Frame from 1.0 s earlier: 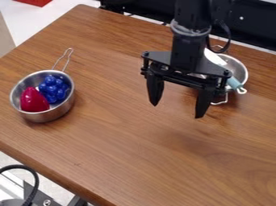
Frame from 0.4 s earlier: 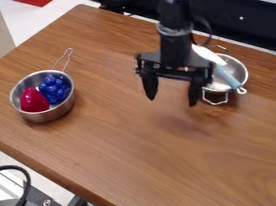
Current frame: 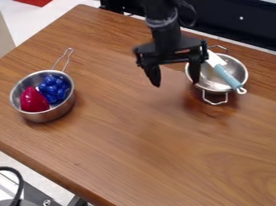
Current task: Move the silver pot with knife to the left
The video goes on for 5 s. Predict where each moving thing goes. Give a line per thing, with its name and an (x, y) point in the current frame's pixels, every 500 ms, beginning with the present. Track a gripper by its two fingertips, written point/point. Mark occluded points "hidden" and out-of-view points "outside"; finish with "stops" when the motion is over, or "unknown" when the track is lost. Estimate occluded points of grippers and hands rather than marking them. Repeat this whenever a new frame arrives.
silver two-handled pot: (217, 74) (217, 74) (217, 74) (218, 76) (220, 78) (216, 80) (193, 78) (167, 67) (145, 53) (134, 51) (128, 51)
toy knife with blue handle: (219, 68) (219, 68) (219, 68) (220, 70) (223, 73) (219, 74) (195, 73) (169, 61) (147, 47) (136, 44) (131, 43)
black robot gripper: (158, 87)/(195, 84) (168, 86)/(204, 79) (171, 89)/(206, 80) (175, 92)/(204, 85) (184, 92)/(201, 87) (186, 92)/(195, 89) (164, 89)/(172, 86) (141, 79)/(149, 76) (122, 67)/(130, 64) (111, 64)/(119, 60) (103, 65)/(115, 60)

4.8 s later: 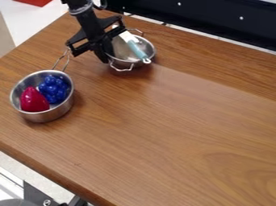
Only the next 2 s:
black robot gripper: (106, 63)/(113, 60) (98, 67)/(116, 61) (87, 77)/(118, 65) (85, 77)/(120, 69) (84, 76)/(122, 71)

